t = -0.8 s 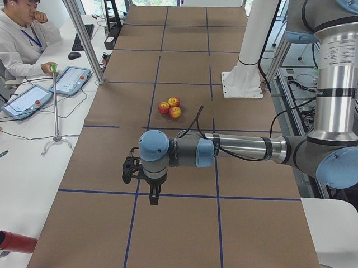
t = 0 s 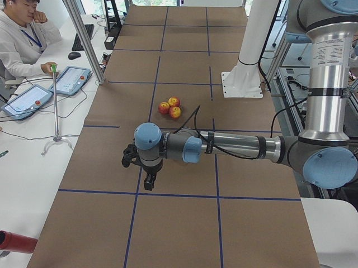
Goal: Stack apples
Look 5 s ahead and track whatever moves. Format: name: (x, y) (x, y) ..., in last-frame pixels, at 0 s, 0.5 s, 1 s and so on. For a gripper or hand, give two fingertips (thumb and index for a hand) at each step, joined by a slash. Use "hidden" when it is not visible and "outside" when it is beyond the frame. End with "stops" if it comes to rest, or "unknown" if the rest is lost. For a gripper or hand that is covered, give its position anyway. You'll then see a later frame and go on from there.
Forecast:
red-yellow apple: hidden (175, 152) (175, 152) (175, 152) (173, 137) (170, 121) (168, 105) (169, 101) (172, 100) stops
human hand on the left: (34, 20)/(35, 15) (34, 20)/(35, 15) (34, 20)/(35, 15) (34, 20)/(35, 15) (34, 20)/(34, 15) (34, 21)/(33, 15) (34, 22)/(32, 16) (34, 19)/(29, 13) (33, 15)/(26, 11) stops
robot's left gripper: (152, 187)/(158, 168) (164, 158)/(167, 143) (171, 155)/(172, 141) (173, 157)/(174, 144) (176, 159)/(177, 146) (171, 140)/(173, 131) (167, 111)/(167, 102) (171, 107)/(172, 98) (172, 107)/(173, 98) (173, 108)/(173, 97) (169, 104)/(170, 92)

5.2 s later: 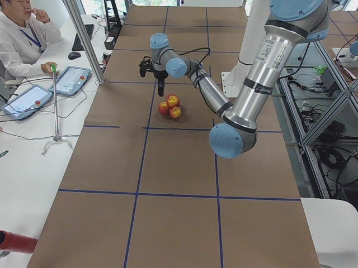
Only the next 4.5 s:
human hand on the left: (34, 13)/(26, 10) (34, 11)/(30, 6) (33, 11)/(29, 5) (32, 10)/(28, 5) (32, 11)/(28, 6) (35, 12)/(32, 8) (37, 14)/(36, 10) (36, 18)/(33, 12) (34, 20)/(30, 12) (34, 20)/(29, 12)
robot's left gripper: (162, 97)/(163, 85) (153, 120)/(158, 107) (137, 178)/(145, 159) (141, 202)/(149, 181) (140, 200)/(147, 178) (137, 197)/(144, 176) (135, 192)/(143, 172) (132, 186)/(141, 166) stops

